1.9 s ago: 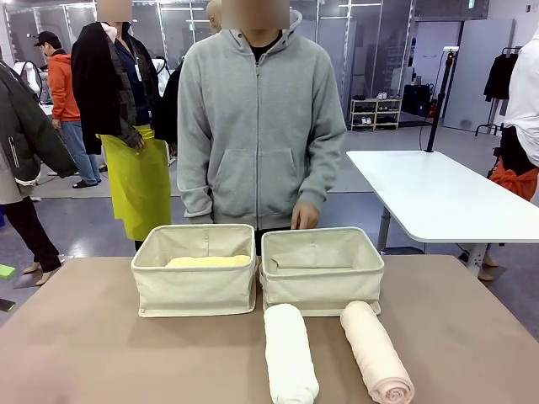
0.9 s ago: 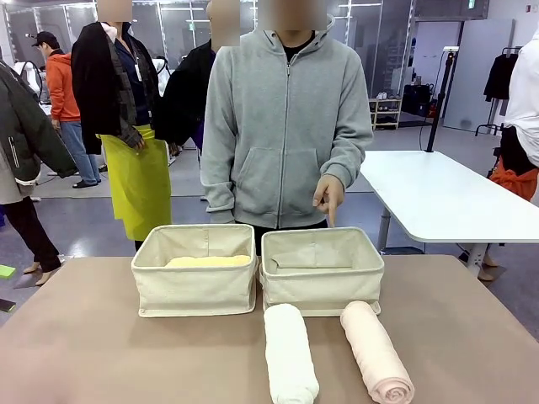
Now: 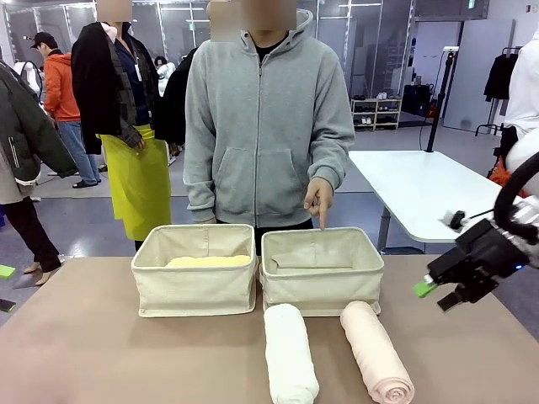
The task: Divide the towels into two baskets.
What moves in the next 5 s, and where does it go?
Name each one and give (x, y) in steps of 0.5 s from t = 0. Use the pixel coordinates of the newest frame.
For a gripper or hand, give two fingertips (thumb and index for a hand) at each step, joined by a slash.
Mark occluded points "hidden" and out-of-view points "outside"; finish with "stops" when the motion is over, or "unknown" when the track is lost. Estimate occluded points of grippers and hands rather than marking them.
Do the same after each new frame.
rolled pink towel: (376, 353) (376, 353) (376, 353) (376, 353) (376, 351) (388, 306) (390, 286) (376, 276) (353, 248) (334, 233) (320, 242)
robot's right gripper: (440, 307)/(418, 292) (412, 329)/(378, 321) (396, 338)/(360, 335) (382, 353)/(355, 354) (374, 352)/(361, 353) (381, 307)/(368, 312) (381, 283)/(381, 296) (380, 285)/(382, 298) (358, 250)/(360, 263) (329, 229)/(332, 239) (315, 241)/(318, 250)

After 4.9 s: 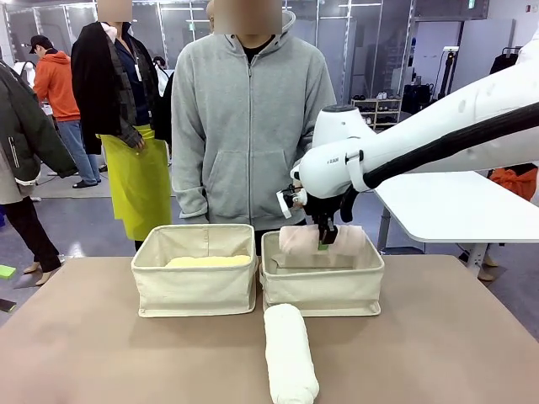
rolled pink towel: (322, 241) (314, 247) (312, 267) stops
human hand on the left: outside outside outside outside outside outside outside outside outside (211, 198)/(216, 207) (215, 205)/(211, 223)
robot's right gripper: (318, 238)/(321, 247) (310, 238)/(317, 256) (308, 234)/(316, 255) (309, 236)/(317, 256) (309, 236)/(316, 256) (329, 233)/(335, 255) (397, 251)/(401, 265) (491, 274)/(502, 268) outside outside outside

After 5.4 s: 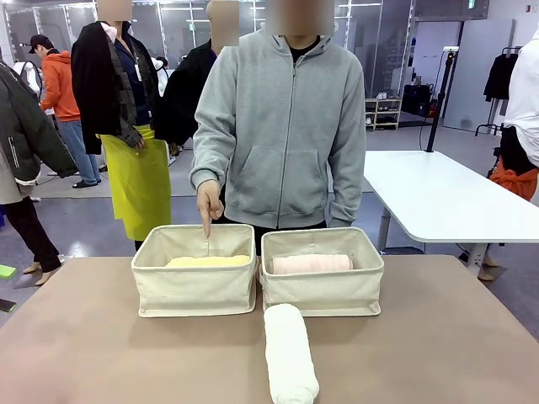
rolled white towel: (290, 357) (290, 357) (290, 357) (290, 357) (288, 357) (287, 358) (284, 358) (281, 357) (289, 347) (311, 325) (308, 298)
human hand on the left: (217, 210)/(207, 237) (206, 209)/(196, 235) (193, 209)/(184, 235) (189, 212)/(181, 239) (189, 213)/(181, 241) (191, 214)/(183, 243) (193, 218)/(185, 248) (193, 219)/(186, 249) (195, 218)/(187, 248) (197, 216)/(189, 245) (198, 215)/(191, 244)
robot's right gripper: outside (510, 333)/(507, 308) (419, 305)/(400, 282) (342, 344)/(312, 326) (318, 376)/(282, 363) (312, 371)/(276, 356) (297, 368)/(269, 356) (285, 367)/(275, 363) (292, 356)/(280, 354) (331, 323)/(322, 331) (338, 313)/(333, 324)

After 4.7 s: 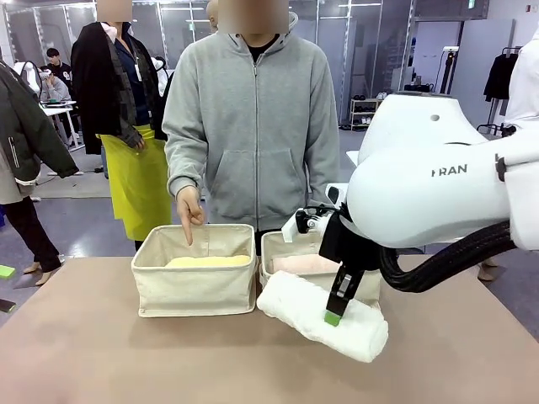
rolled white towel: (323, 316) (298, 286) (273, 256) (234, 233) (203, 242) (197, 253) stops
robot's right gripper: (336, 313)/(330, 324) (339, 315)/(334, 325) (308, 265)/(304, 276) (244, 223)/(242, 233) (207, 231)/(205, 241) (206, 240)/(204, 259) (206, 231)/(203, 256) (208, 225)/(204, 253) (208, 226)/(204, 255) (208, 226)/(204, 255) (231, 222)/(222, 249)

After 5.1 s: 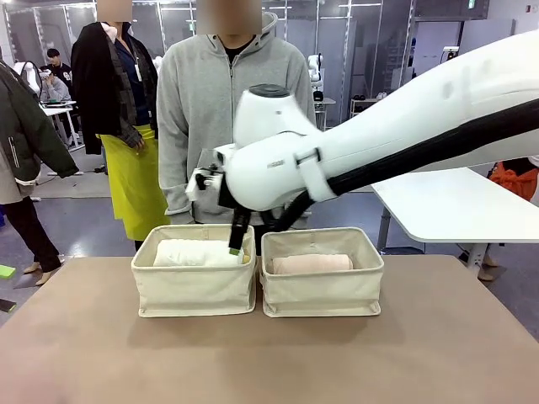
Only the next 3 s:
robot's right gripper: (244, 224)/(234, 251) (304, 239)/(287, 255) (390, 257)/(380, 246) (494, 289)/(491, 262) outside outside outside

